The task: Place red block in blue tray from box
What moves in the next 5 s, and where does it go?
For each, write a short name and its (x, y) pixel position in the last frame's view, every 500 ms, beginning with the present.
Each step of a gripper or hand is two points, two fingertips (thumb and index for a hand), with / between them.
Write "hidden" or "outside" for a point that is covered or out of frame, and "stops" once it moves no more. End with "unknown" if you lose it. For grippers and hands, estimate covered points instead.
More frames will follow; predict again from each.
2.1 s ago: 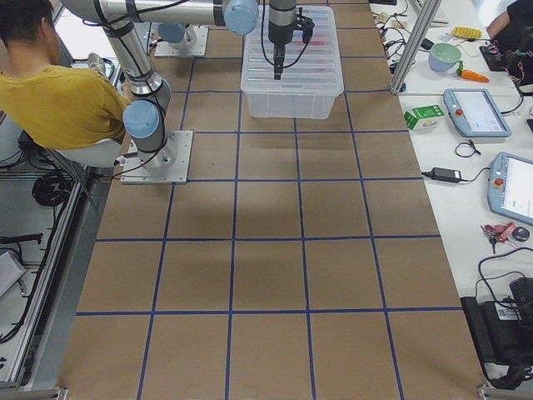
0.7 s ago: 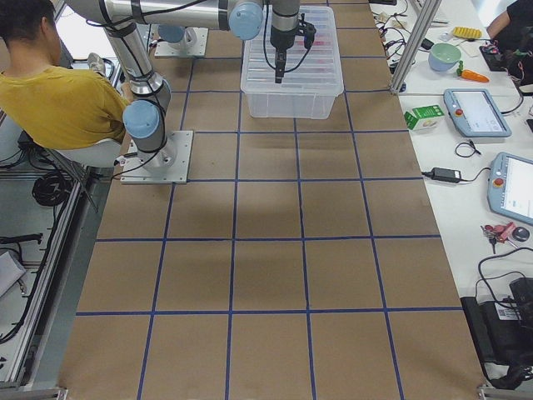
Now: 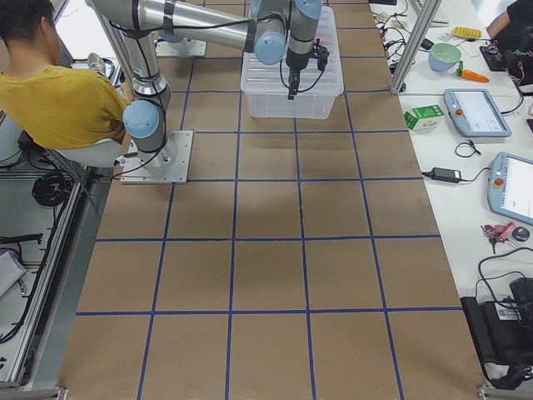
clear plastic box lid: (292, 48) (292, 48) (292, 48) (293, 50) (293, 54) (294, 58) (294, 64) (294, 69) (294, 74) stops
robot's right gripper: (291, 82)/(291, 99) (292, 88)/(292, 105) (292, 91)/(292, 107) (293, 93)/(293, 110) (297, 98)/(297, 115) (299, 102)/(300, 120) (300, 110)/(301, 128) (300, 114)/(302, 131) (300, 121)/(302, 140) stops

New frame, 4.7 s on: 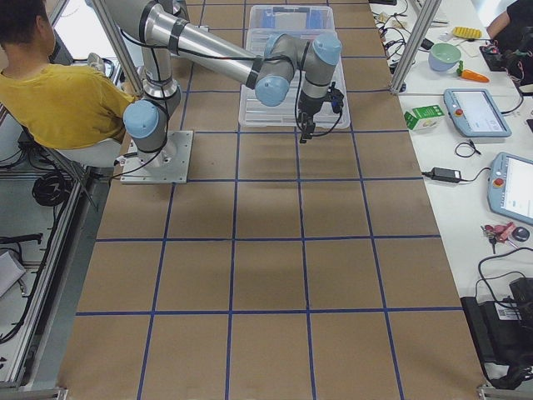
human hand: outside outside outside outside (90, 60)/(100, 58) (72, 57)/(78, 50) (55, 54)/(57, 42) (56, 55)/(58, 46) stops
robot's left gripper: outside outside outside/(282, 4) (278, 17)/(278, 28) (278, 26)/(278, 37) (278, 29)/(278, 39) (277, 34)/(277, 44) (276, 36)/(277, 46) (276, 39)/(276, 49) (274, 42)/(274, 51) (274, 46)/(275, 50)
robot's right gripper: (300, 124)/(302, 142) (300, 124)/(303, 142) (307, 106)/(309, 125) (303, 92)/(304, 111) (297, 85)/(298, 105) (296, 79)/(297, 98) (294, 74)/(296, 93) (294, 72)/(295, 90) (293, 68)/(294, 86) (292, 67)/(292, 85) (291, 65)/(291, 82)

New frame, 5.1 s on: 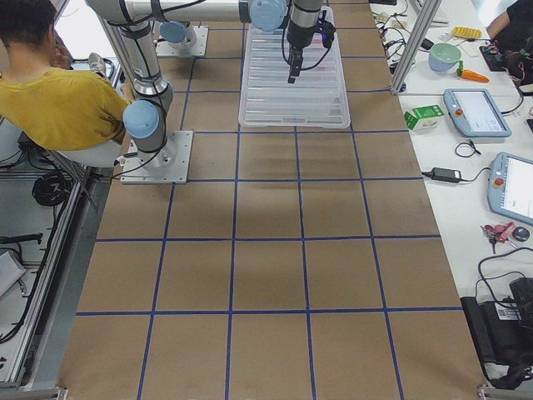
human hand: (57, 57)/(58, 48) (57, 57)/(58, 48) (57, 57)/(58, 48) (57, 57)/(58, 48) (56, 56)/(58, 47) (56, 56)/(58, 47) (58, 58)/(61, 49) (59, 58)/(62, 49) (71, 58)/(75, 51) (82, 58)/(87, 53) (82, 59)/(87, 53)
robot's left gripper: (275, 45)/(276, 49) (281, 27)/(282, 31) (286, 1)/(287, 5) outside outside/(287, 1) (288, 12)/(288, 15) (291, 4)/(290, 11) outside outside outside outside
robot's right gripper: (291, 65)/(291, 82) (290, 65)/(291, 82) (291, 66)/(291, 83) (294, 78)/(294, 96) (298, 100)/(295, 120) (302, 117)/(301, 137) (301, 127)/(300, 147) (296, 129)/(295, 149) (293, 130)/(292, 150) (292, 128)/(290, 148) (292, 121)/(292, 141)

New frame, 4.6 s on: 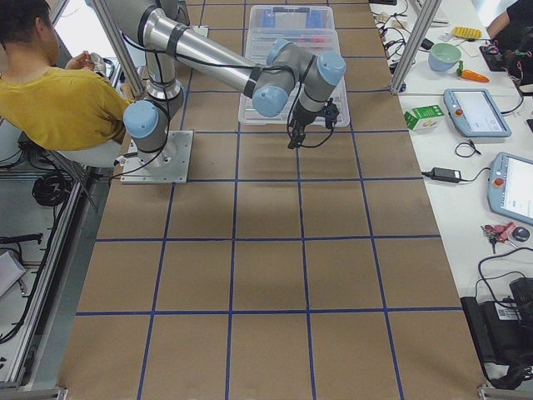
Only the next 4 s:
clear plastic box lid: (293, 74) (293, 68) (293, 61) (293, 53) (293, 50) stops
robot's right gripper: (292, 127)/(290, 147) (293, 120)/(292, 139) (295, 111)/(294, 129) (296, 100)/(294, 117) (295, 95)/(293, 111) (299, 90)/(298, 106) (299, 69)/(298, 85) (285, 61)/(283, 78) (276, 63)/(274, 79)

